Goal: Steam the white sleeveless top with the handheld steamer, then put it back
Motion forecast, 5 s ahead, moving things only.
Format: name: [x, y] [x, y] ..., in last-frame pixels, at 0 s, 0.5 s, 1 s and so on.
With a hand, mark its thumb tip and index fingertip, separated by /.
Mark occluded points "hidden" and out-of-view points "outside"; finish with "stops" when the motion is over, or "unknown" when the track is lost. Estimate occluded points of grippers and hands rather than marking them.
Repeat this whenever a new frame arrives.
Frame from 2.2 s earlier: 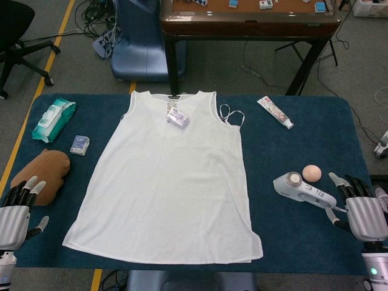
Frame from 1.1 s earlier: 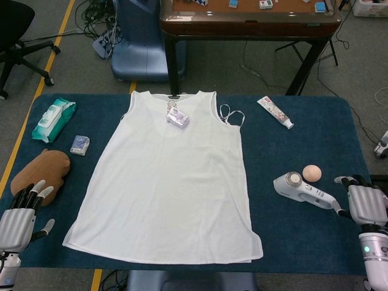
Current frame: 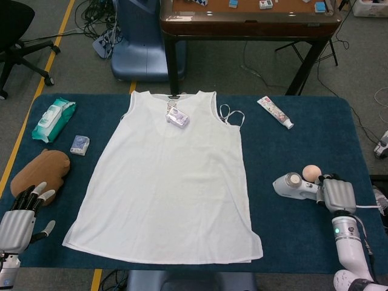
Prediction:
white handheld steamer: [301, 189] [300, 190] [300, 191] [300, 192] [300, 193] [296, 194] [293, 193] [290, 185] [265, 185] [229, 189] [200, 194]
left robot hand: [53, 221]/[54, 192] [52, 221]/[52, 190] [53, 221]/[53, 191] [53, 222]/[53, 192] [52, 222]/[52, 194] [51, 223]/[52, 195] [51, 223]/[52, 195] [52, 221]/[54, 196] [54, 221]/[55, 196] [54, 222]/[56, 197] [60, 226]/[65, 201]
right robot hand: [318, 193]/[316, 182] [319, 198]/[317, 186] [315, 204]/[318, 186] [314, 202]/[315, 186] [309, 203]/[311, 189] [304, 202]/[307, 188] [300, 199]/[303, 186] [295, 194]/[298, 180] [273, 194]/[272, 179] [237, 196]/[234, 180] [209, 199]/[204, 184]

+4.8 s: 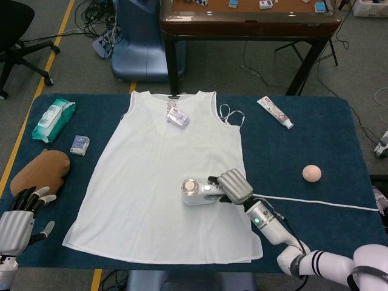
white handheld steamer: [206, 192] [192, 194] [186, 187] [191, 193] [186, 203] [189, 205] [194, 205] [186, 211] [193, 207] [195, 205] [191, 208]
left robot hand: [53, 222]/[55, 198] [69, 232]/[77, 207] [84, 252]/[95, 218] [87, 253]/[98, 220] [88, 254]/[100, 222] [89, 255]/[102, 223] stops
right robot hand: [215, 198]/[210, 183] [202, 198]/[197, 183] [196, 192]/[191, 176] [201, 198]/[195, 183] [195, 207]/[189, 193] [198, 209]/[191, 196] [204, 208]/[196, 196] [197, 214]/[188, 203] [203, 209]/[194, 197] [205, 208]/[196, 196] [202, 209]/[193, 198]

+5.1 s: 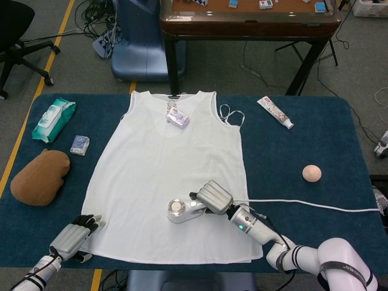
white handheld steamer: [191, 209] [193, 205] [185, 213] [186, 214] [187, 214] [191, 215] [218, 201] [263, 193] [283, 193] [290, 198] [293, 199]
left robot hand: [91, 255]/[105, 224] [91, 255]/[104, 224] [90, 256]/[104, 224] [91, 256]/[105, 224] [91, 256]/[105, 224] [92, 256]/[105, 224] [90, 250]/[103, 217] [86, 242]/[98, 208] [84, 241]/[95, 207] [83, 242]/[94, 208] [80, 238]/[90, 204]
right robot hand: [201, 210]/[192, 198] [203, 207]/[194, 196] [196, 215]/[186, 205] [197, 214]/[187, 204] [199, 215]/[189, 204] [202, 215]/[191, 204] [228, 204]/[220, 191] [270, 198]/[266, 182] [291, 200]/[288, 180] [298, 205]/[294, 176] [306, 206]/[305, 170]

